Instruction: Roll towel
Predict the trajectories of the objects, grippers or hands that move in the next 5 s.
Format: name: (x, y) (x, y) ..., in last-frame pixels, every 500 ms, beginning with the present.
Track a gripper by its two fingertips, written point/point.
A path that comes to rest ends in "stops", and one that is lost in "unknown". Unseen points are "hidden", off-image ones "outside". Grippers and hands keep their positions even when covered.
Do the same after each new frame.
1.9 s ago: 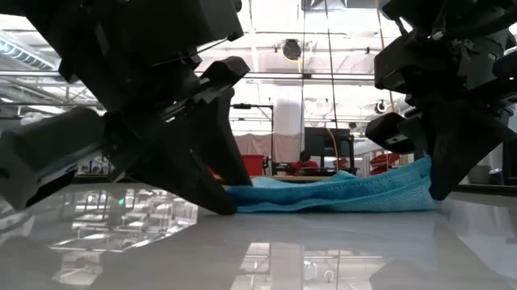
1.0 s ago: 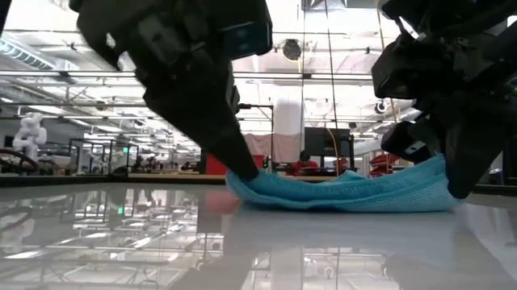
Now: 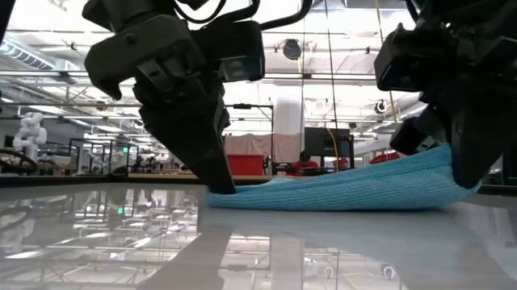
blue towel: (352, 188) (363, 188) (377, 185) (385, 182) (384, 184) (381, 193) (376, 194) stops
robot's left gripper: (229, 195)/(229, 195) (245, 185)/(245, 185) (257, 163)/(257, 163) (268, 160)/(268, 160) (267, 179)/(267, 179) (261, 203)/(262, 202) (266, 201)/(267, 200) (265, 201)/(266, 199) (263, 199)/(265, 198) (263, 189)/(264, 187) (245, 141)/(243, 125)
robot's right gripper: (463, 184)/(463, 184) (483, 191)/(483, 191) outside outside (505, 169)/(505, 169) outside outside outside/(503, 123) (507, 165)/(450, 161) outside/(479, 216) (509, 229)/(495, 225)

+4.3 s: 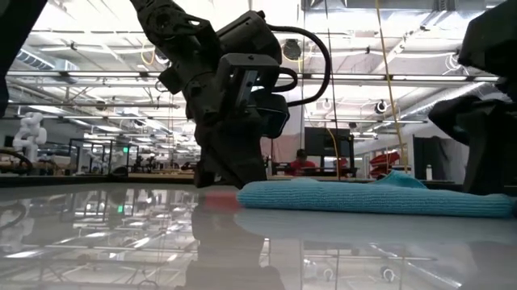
blue towel: (378, 197) (377, 196) (376, 196) (376, 196) (377, 197) (380, 198) (374, 197) (386, 187) (393, 185) (393, 189) (385, 189)
robot's left gripper: (263, 198)/(264, 197) (271, 141)/(273, 122) (250, 101)/(232, 88) (259, 152)/(229, 154) (272, 197)/(245, 209) (275, 199)/(270, 202) (232, 197)/(231, 196) (239, 165)/(239, 165) (236, 169)/(236, 169) (255, 183)/(255, 183) (241, 197)/(242, 195)
robot's right gripper: outside/(470, 208) (513, 229)/(490, 222) (507, 230)/(500, 228) (508, 231)/(502, 229) (509, 231)/(503, 229) (509, 231)/(503, 229) outside outside outside outside outside

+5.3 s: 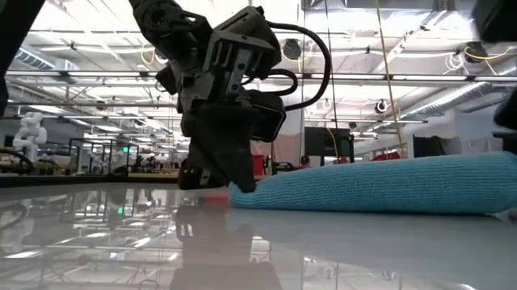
blue towel: (382, 187) (383, 188) (383, 189) (382, 194) (388, 188) (396, 187) (405, 192) stops
robot's left gripper: (246, 194)/(247, 192) (248, 188)/(249, 186) (252, 187)/(253, 185) (252, 186)/(253, 184) (235, 160)/(236, 158) (238, 174)/(239, 163) (253, 149)/(244, 109) (250, 108)/(194, 90) (276, 140)/(224, 132) (283, 158)/(237, 154) (260, 138)/(197, 123)
robot's right gripper: outside outside outside/(504, 162) (514, 221)/(500, 217) outside outside outside outside outside outside outside

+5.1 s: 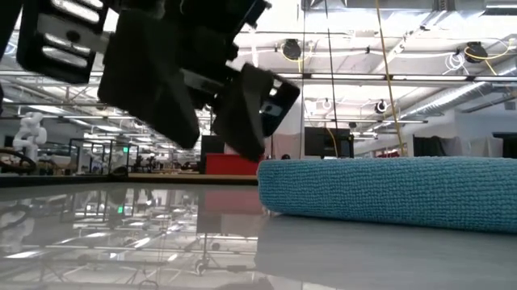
blue towel: (408, 192) (412, 194) (419, 195) (427, 196) (416, 189) (414, 188) (414, 188) (415, 187) (410, 190) (407, 191) (402, 197)
robot's left gripper: (257, 149)/(193, 136) (294, 177)/(253, 176) (330, 208)/(301, 214) (303, 228)/(301, 228) (220, 247)/(220, 247) (229, 231)/(229, 231) (239, 224)/(238, 224) (260, 213)/(260, 213) (261, 210)/(261, 210) stops

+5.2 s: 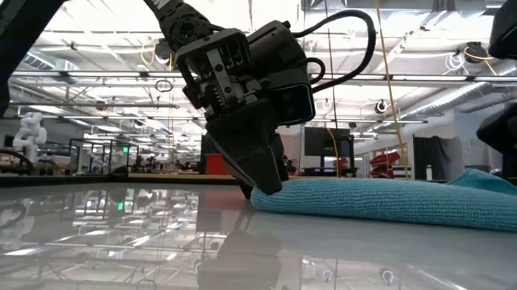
blue towel: (399, 201) (393, 201) (388, 202) (374, 195) (370, 192) (368, 191) (365, 189) (313, 184) (289, 183) (284, 181) (284, 182)
robot's left gripper: (265, 202)/(265, 202) (248, 192)/(248, 192) (257, 204)/(257, 204) (253, 186)/(249, 172) (297, 129)/(290, 113) (303, 178)/(297, 174) (268, 209)/(264, 206) (237, 203)/(235, 201) (225, 197)/(224, 195) (229, 150)/(228, 146) (251, 140)/(236, 141)
robot's right gripper: outside outside outside (508, 240)/(507, 240) (515, 242)/(515, 242) (514, 239)/(513, 239) (497, 235)/(496, 235) (397, 202)/(397, 202) (358, 194)/(357, 194) (347, 189)/(347, 189) (346, 188)/(346, 188)

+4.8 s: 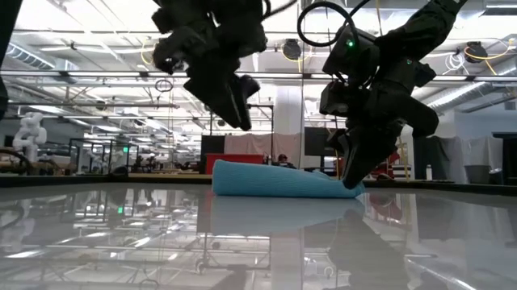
blue towel: (284, 181) (284, 183) (291, 185) (290, 183) (290, 181) (286, 179) (286, 178) (289, 179) (291, 181) (294, 182) (296, 182)
robot's left gripper: (245, 129)/(235, 125) (231, 167)/(212, 171) (232, 194)/(224, 198) (225, 189)/(225, 189) (224, 173)/(224, 173) (214, 167)/(214, 166) (213, 160)/(213, 159) (186, 183)/(182, 173) (184, 178)/(176, 170) (228, 106)/(212, 107) (242, 144)/(221, 155)
robot's right gripper: (347, 188)/(347, 188) (346, 187)/(346, 188) (345, 186)/(345, 186) (359, 154)/(351, 159) (382, 137)/(356, 137) (352, 176)/(340, 169) (369, 197)/(361, 194) (373, 171)/(373, 171) (359, 169)/(359, 170) (357, 174)/(357, 175) (358, 177)/(358, 178)

